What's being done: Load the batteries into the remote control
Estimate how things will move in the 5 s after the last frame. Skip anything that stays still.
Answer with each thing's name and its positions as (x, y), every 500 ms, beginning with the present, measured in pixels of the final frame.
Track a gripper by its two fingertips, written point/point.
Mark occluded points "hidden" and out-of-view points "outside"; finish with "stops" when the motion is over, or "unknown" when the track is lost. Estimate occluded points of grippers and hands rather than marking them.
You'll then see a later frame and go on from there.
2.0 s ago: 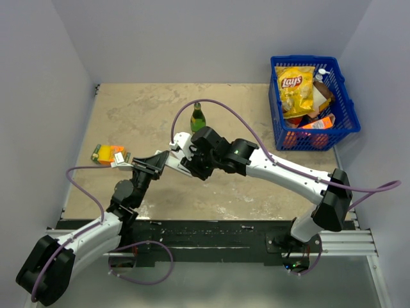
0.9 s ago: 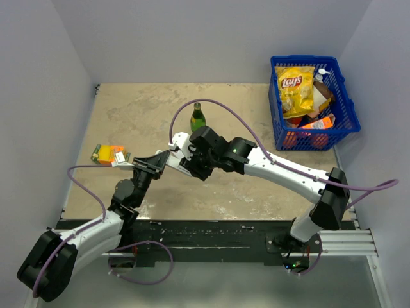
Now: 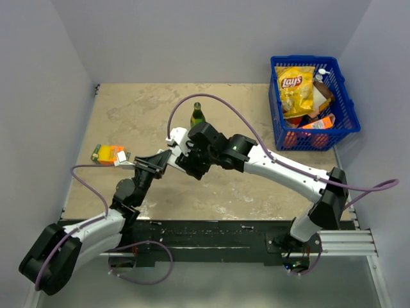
robot's right gripper: (188, 173)/(194, 160) (194, 158)/(208, 150) (197, 163)/(208, 161) (194, 159)/(204, 158) (196, 162)/(210, 162) (194, 163)/(208, 164) (192, 162)/(204, 163) (189, 162)/(199, 162) (187, 162)/(198, 162) (186, 164)/(198, 164) (182, 164)/(195, 165)

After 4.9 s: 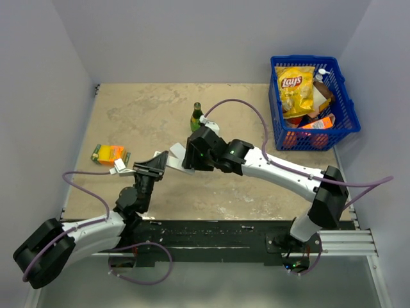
robot's right gripper: (183, 165)/(195, 166) (181, 164)/(194, 165) (175, 164)/(194, 167) (175, 164)/(195, 167) (179, 164)/(199, 167) (184, 165)/(197, 167) (185, 168)/(194, 169) (185, 170)/(195, 171) (186, 172)/(196, 174) (194, 169)/(203, 172) (201, 171)/(208, 172)

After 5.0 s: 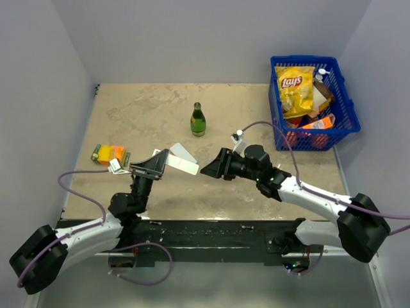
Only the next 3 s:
white remote control: (176, 162) (182, 169) (188, 176) (193, 182) (204, 174) (229, 170) (234, 168)
robot's left gripper: (167, 149)/(166, 149) (173, 154)/(174, 153) (186, 170)/(188, 169) (188, 168)/(190, 167) (180, 167)/(187, 163) (147, 155)/(167, 147) (127, 157)/(150, 149)
robot's right gripper: (201, 171)/(208, 171) (210, 169)/(219, 161) (195, 183)/(204, 165) (189, 192)/(196, 179) (197, 182)/(202, 176) (229, 172)/(237, 170) (224, 167)/(243, 163)

